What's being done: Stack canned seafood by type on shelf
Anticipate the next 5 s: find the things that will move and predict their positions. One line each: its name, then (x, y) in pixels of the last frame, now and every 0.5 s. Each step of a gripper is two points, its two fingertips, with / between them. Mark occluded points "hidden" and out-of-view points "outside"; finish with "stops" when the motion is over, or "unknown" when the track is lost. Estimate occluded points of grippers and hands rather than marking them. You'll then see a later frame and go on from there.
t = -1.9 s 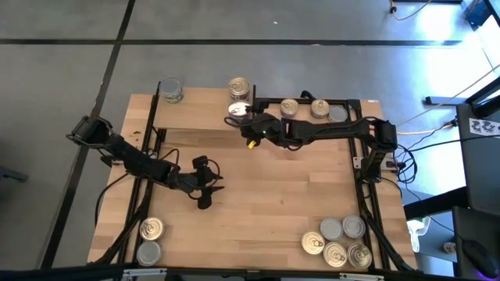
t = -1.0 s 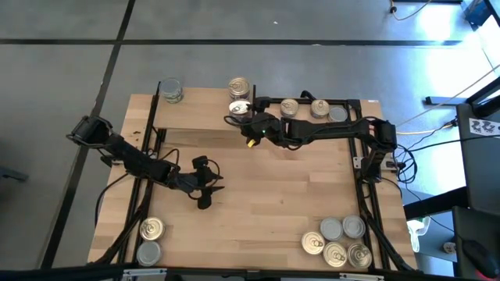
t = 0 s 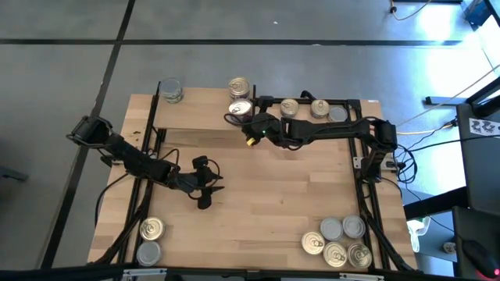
robot's right gripper: (244, 119)/(250, 100) (242, 122)/(248, 102) (242, 124)/(248, 103) (242, 125)/(250, 105) (243, 124)/(251, 105) (247, 127)/(253, 106) (268, 134)/(276, 113) (280, 127)/(292, 111) (284, 116)/(297, 107) (289, 109)/(297, 105) (291, 112)/(297, 109)

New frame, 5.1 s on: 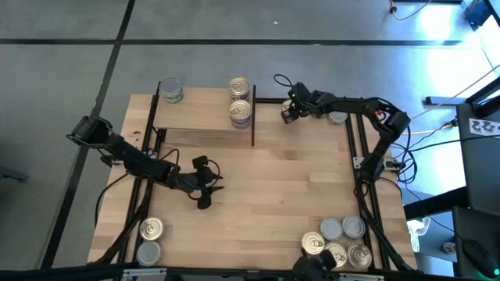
blue-label can with gold lid: (290, 109) (284, 123) (272, 151) (260, 176) (248, 186) stops
robot's left gripper: (223, 178)/(224, 187) (223, 178)/(224, 187) (223, 178)/(224, 187) (223, 179)/(224, 187) (234, 183)/(235, 191) (242, 182)/(243, 191) (244, 183)/(245, 192) (241, 182)/(242, 190) stops
robot's right gripper: (291, 113)/(296, 110) (285, 130)/(289, 126) (277, 158)/(281, 152) (266, 182)/(268, 175) (254, 193)/(256, 186) (257, 194)/(258, 187) (256, 196)/(257, 188) (259, 208)/(254, 190) (258, 198)/(253, 185) (254, 190)/(248, 181) (253, 191)/(249, 184)

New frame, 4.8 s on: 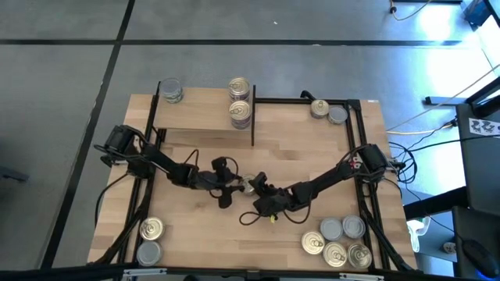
blue-label can with gold lid: (248, 185) (248, 189) (245, 190) (244, 192) (243, 193) (231, 176) (218, 144) (212, 115) (215, 110) (217, 112) (219, 115)
robot's left gripper: (241, 180)/(242, 188) (234, 185)/(234, 194) (233, 182)/(232, 195) (239, 188)/(237, 203) (240, 188)/(239, 197) (231, 176)/(231, 186) (211, 130)/(215, 139) (211, 111)/(214, 119) (211, 106)/(214, 115) (215, 110)/(219, 123) (216, 112)/(219, 126)
robot's right gripper: (253, 189)/(250, 183) (252, 195)/(250, 187) (248, 196)/(248, 187) (246, 198)/(245, 188) (243, 200)/(243, 190) (248, 204)/(248, 184) (251, 212)/(249, 194) stops

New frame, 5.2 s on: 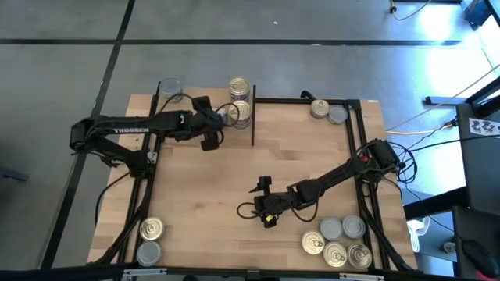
blue-label can with gold lid: (219, 116) (217, 117) (216, 115) (217, 108) (218, 101) (219, 97) stops
robot's left gripper: (216, 113)/(219, 127) (215, 113)/(217, 127) (213, 113)/(215, 127) (213, 103)/(215, 114) (214, 96)/(217, 106) (212, 111)/(215, 122) (215, 173)/(214, 185) (213, 184)/(214, 195) stops
robot's right gripper: (251, 211)/(249, 193) (251, 210)/(249, 192) (251, 210)/(249, 191) (250, 210)/(249, 191) (251, 210)/(249, 191) (250, 209)/(249, 191) (252, 208)/(252, 189) (278, 165)/(282, 154) (302, 123)/(306, 118) (315, 109)/(320, 105) (316, 107)/(321, 104)

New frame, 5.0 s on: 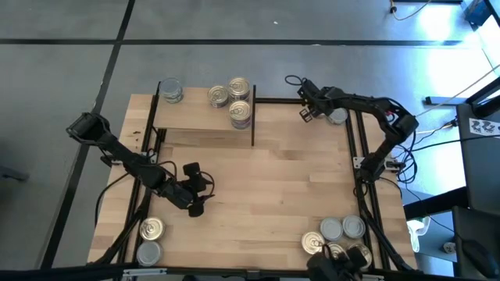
blue-label can with gold lid: (319, 109) (319, 109) (316, 112) hidden hidden (260, 177) (251, 189) stops
robot's left gripper: (213, 184)/(214, 195) (213, 183)/(214, 194) (213, 183)/(214, 194) (213, 183)/(214, 194) (213, 183)/(215, 194) (216, 185)/(218, 196) (228, 181)/(228, 193) (245, 187)/(245, 199) (247, 183)/(248, 194) stops
robot's right gripper: (316, 107)/(321, 104) (315, 110)/(319, 107) (311, 116)/(316, 112) (296, 134)/(300, 129) (278, 164)/(281, 158) (259, 188)/(260, 182) (256, 196)/(256, 190) (264, 203)/(263, 196) (262, 204)/(261, 197) (261, 207)/(257, 193) (259, 201)/(254, 188)

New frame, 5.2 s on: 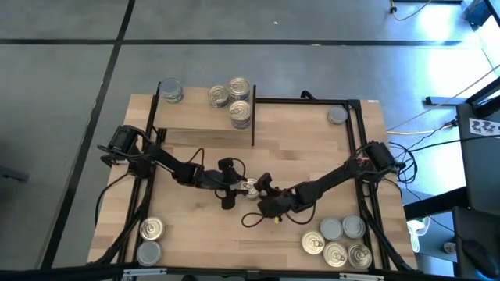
blue-label can with gold lid: (251, 189) (251, 189) (250, 191) (248, 195) (244, 195) (239, 194) (234, 192) (223, 153) (212, 105) (216, 95) (220, 88)
robot's left gripper: (244, 181)/(245, 192) (244, 182)/(245, 192) (242, 182)/(243, 193) (237, 190)/(236, 202) (236, 189)/(234, 205) (238, 191)/(235, 205) (234, 189)/(232, 198) (217, 146)/(220, 156) (209, 102)/(212, 111) (215, 88)/(218, 97) (214, 86)/(216, 95)
robot's right gripper: (260, 197)/(254, 185) (256, 192)/(250, 183) (254, 195)/(251, 188) (252, 198)/(251, 190) (246, 201)/(246, 191) (240, 202)/(240, 192) (243, 206)/(242, 191) (250, 216)/(247, 200) (251, 213)/(249, 198) stops

